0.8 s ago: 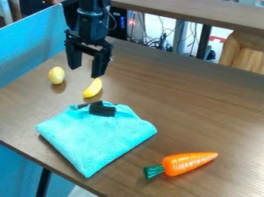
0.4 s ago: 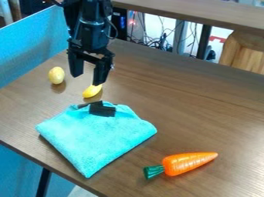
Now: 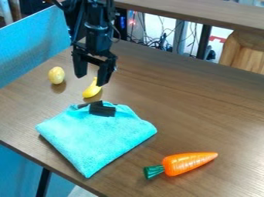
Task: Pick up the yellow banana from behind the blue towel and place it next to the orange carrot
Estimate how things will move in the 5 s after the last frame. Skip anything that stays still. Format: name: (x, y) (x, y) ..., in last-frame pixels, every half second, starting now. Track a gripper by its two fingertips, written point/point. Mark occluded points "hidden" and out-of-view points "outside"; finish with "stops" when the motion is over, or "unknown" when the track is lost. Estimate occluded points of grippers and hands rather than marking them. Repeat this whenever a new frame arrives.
yellow toy banana: (93, 88) (93, 88) (95, 85) (99, 76) (104, 67) (149, 84) (187, 112) (199, 133) (199, 134) (200, 132) (200, 132)
black robot gripper: (81, 76)/(101, 85) (85, 81)/(104, 90) (89, 81)/(107, 89) (96, 73)/(111, 80) (103, 66)/(114, 70) (150, 82)/(161, 87) (189, 111)/(200, 117) (199, 132)/(211, 140) (195, 130)/(211, 142) (186, 117)/(207, 131) (159, 75)/(182, 85)

